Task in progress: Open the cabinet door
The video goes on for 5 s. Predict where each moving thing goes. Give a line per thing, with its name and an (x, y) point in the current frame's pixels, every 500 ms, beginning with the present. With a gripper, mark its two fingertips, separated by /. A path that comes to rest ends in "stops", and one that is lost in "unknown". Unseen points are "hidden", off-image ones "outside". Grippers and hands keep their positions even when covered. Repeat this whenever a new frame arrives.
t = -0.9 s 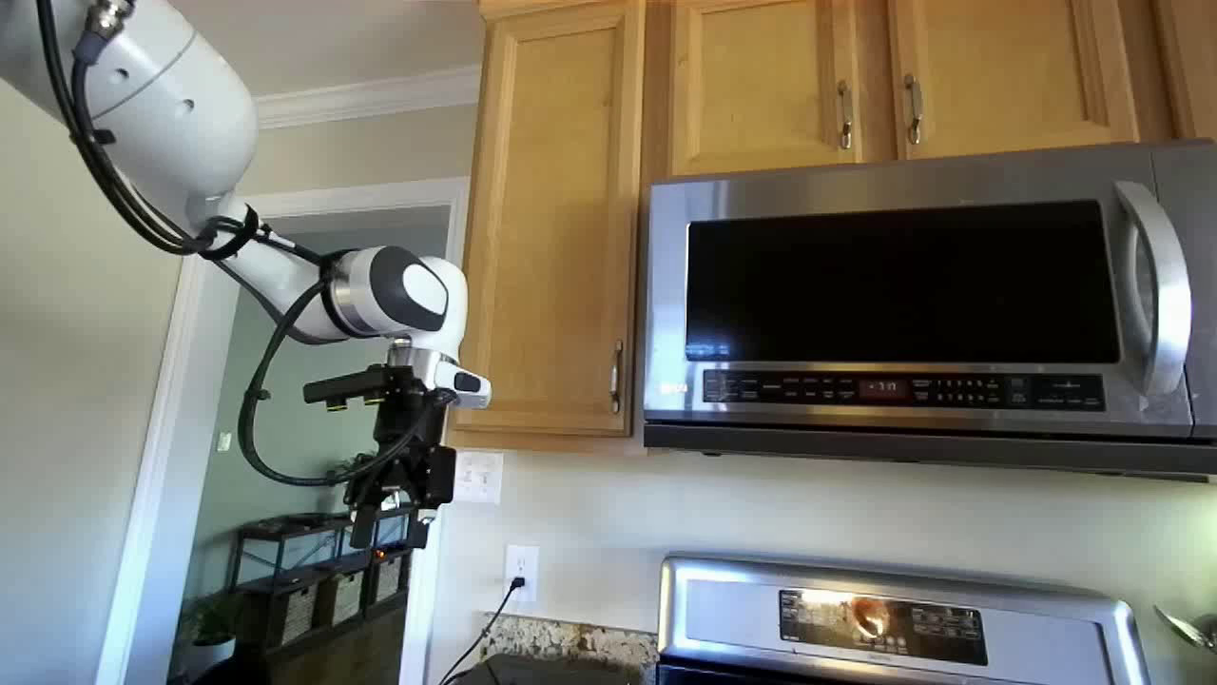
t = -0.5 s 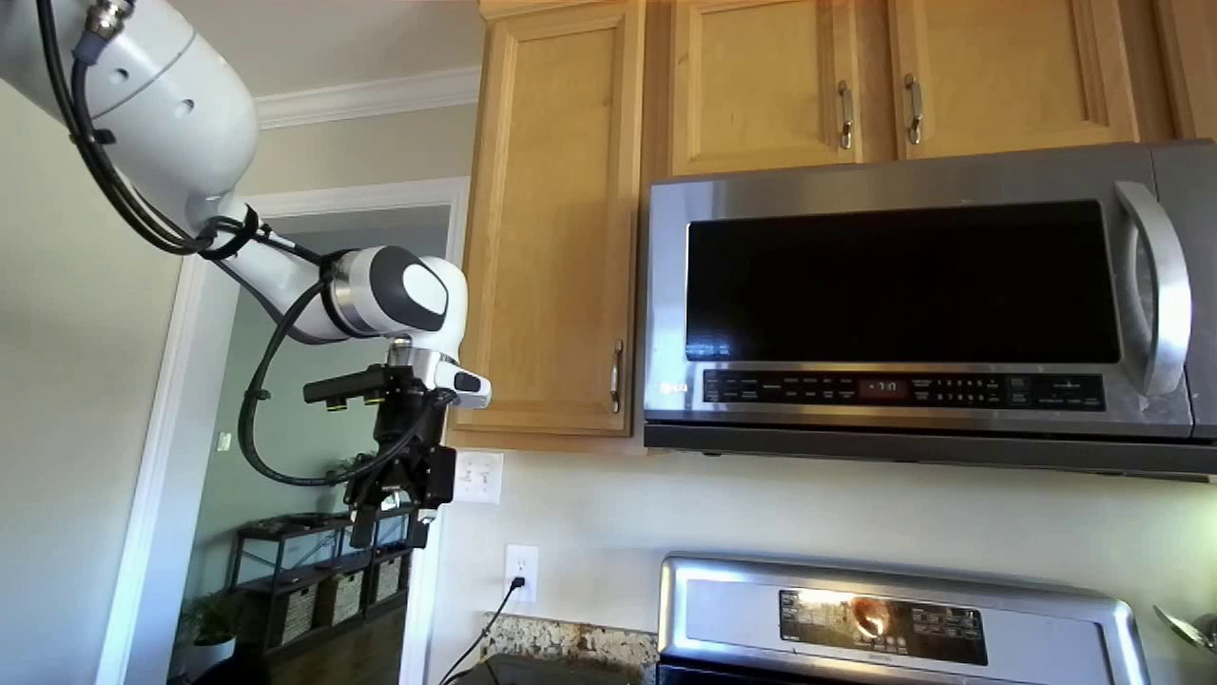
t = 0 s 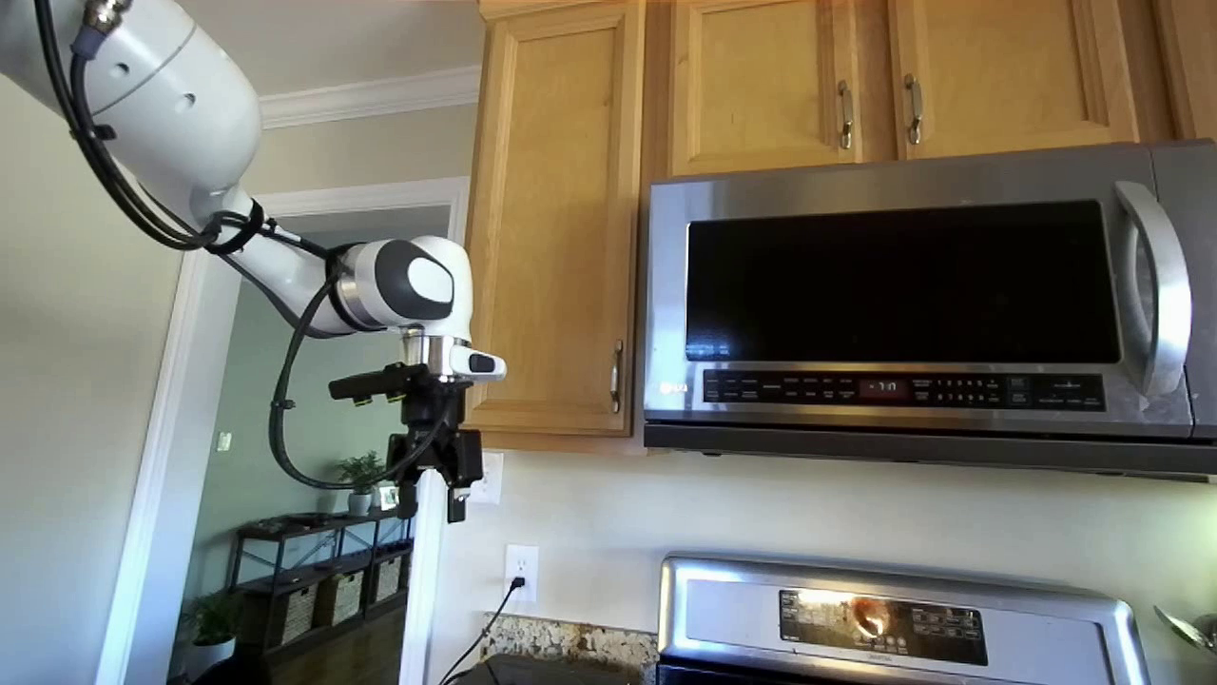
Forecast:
tall wooden cabinet door: (553, 221) (553, 221) (553, 221) (553, 221) (553, 221) (553, 221) (553, 221) (553, 221) (553, 221) (549, 220) (529, 214)
gripper: (456, 522)/(410, 519) (519, 456)/(475, 453) (529, 442)/(484, 441) (556, 418)/(509, 419) (610, 383)/(558, 390) (634, 381)/(584, 394) (637, 368)/(590, 383) (632, 375)/(604, 384) (623, 376)/(611, 381) (619, 375)/(608, 379) (599, 369)/(586, 373)

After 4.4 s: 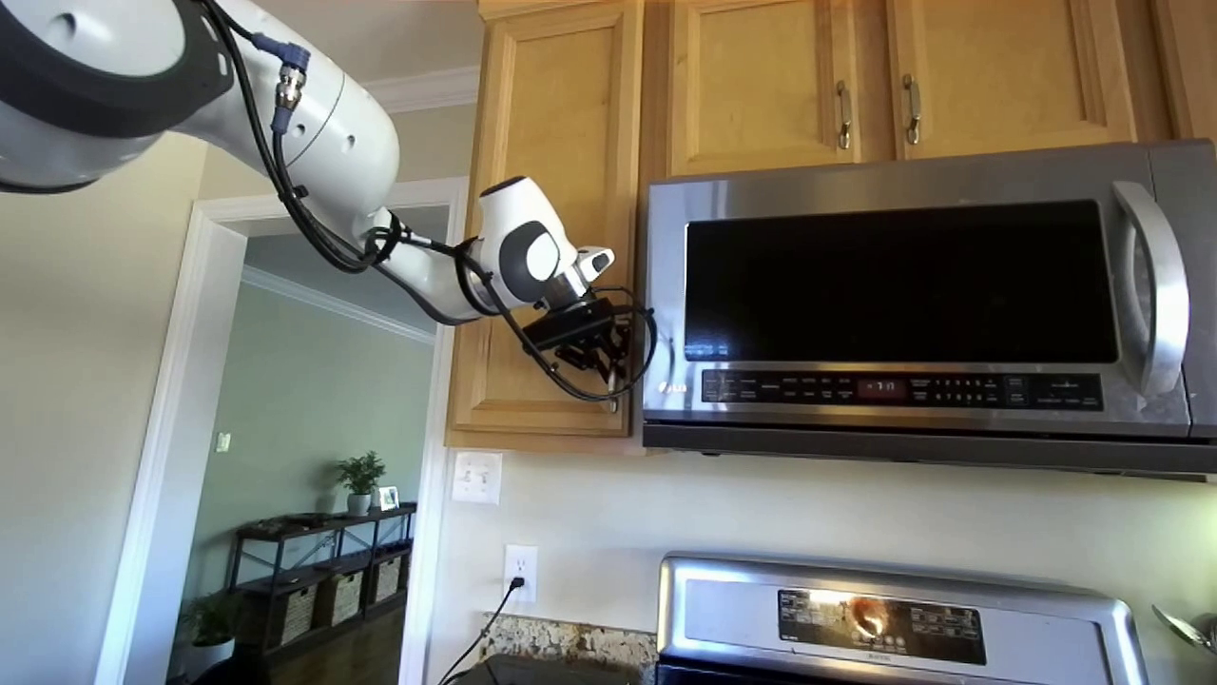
tall wooden cabinet door: (553, 221) (533, 215) (512, 209) (494, 205) (483, 204) (471, 202) (467, 202) (470, 202) (473, 202) (480, 203) (463, 205)
gripper: (621, 376)/(609, 380) (605, 371)/(592, 375) (560, 362)/(546, 366) (463, 350)/(447, 354) (431, 350)/(378, 361) (424, 375)/(345, 385) (454, 343)/(378, 358) (497, 312)/(426, 331) (543, 306)/(480, 328) (575, 311)/(515, 337) (566, 329)/(504, 348)

